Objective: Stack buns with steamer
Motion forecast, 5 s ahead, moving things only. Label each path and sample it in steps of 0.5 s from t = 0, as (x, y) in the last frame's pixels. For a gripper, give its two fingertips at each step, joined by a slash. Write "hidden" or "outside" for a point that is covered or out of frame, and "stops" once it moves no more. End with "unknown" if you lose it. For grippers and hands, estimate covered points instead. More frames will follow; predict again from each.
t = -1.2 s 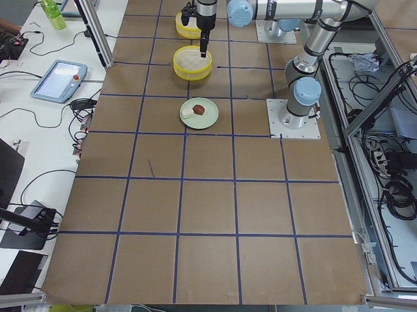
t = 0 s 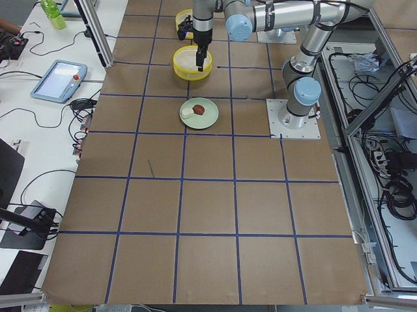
white bun: (187, 113) (187, 113) (187, 113) (187, 113) (187, 113) (185, 101) (186, 83) (191, 59) (192, 58) (192, 60) hidden
yellow steamer tier: (193, 24) (193, 24) (193, 24) (193, 24) (193, 24) (193, 24) (192, 21) (190, 15) (188, 11) (186, 16) (185, 31)
left gripper: (200, 71)/(200, 66) (186, 100)/(186, 95) (183, 109)/(184, 104) (181, 116)/(182, 110) (182, 113)/(182, 110) (180, 101)/(180, 98) (181, 82)/(182, 79) (187, 59)/(189, 56) (183, 62)/(185, 58) (180, 79)/(181, 74) (183, 100)/(184, 95)
right gripper: outside outside outside outside (190, 9)/(190, 5) (191, 14)/(191, 9) (191, 13)/(191, 9) (189, 6)/(189, 3) outside outside (186, 21)/(186, 18)

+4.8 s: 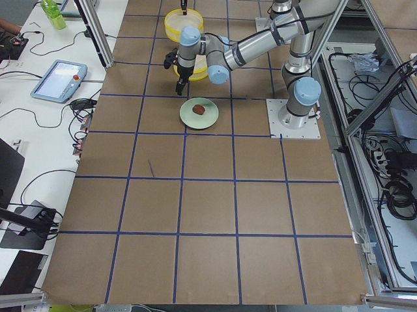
brown bun: (199, 109) (199, 109) (196, 102) (191, 90) (186, 79) (183, 67) (182, 55) (181, 45) (186, 44) (191, 44) (193, 44)
yellow steamer tier: (184, 25) (186, 41) (188, 48) (190, 50) (192, 52) stops
left gripper: (179, 96)/(180, 90) (189, 108)/(191, 103) (192, 105)/(193, 100) (188, 92)/(190, 88) (185, 79)/(187, 76) (183, 67)/(185, 64) (182, 55)/(184, 52) (181, 45)/(183, 42) (181, 48)/(183, 44) (181, 51)/(183, 47) (183, 52)/(185, 48)
right gripper: (184, 15)/(184, 12) (188, 30)/(188, 27) (190, 36)/(190, 33) (190, 37)/(190, 33) (191, 38)/(191, 34) outside outside outside outside outside outside

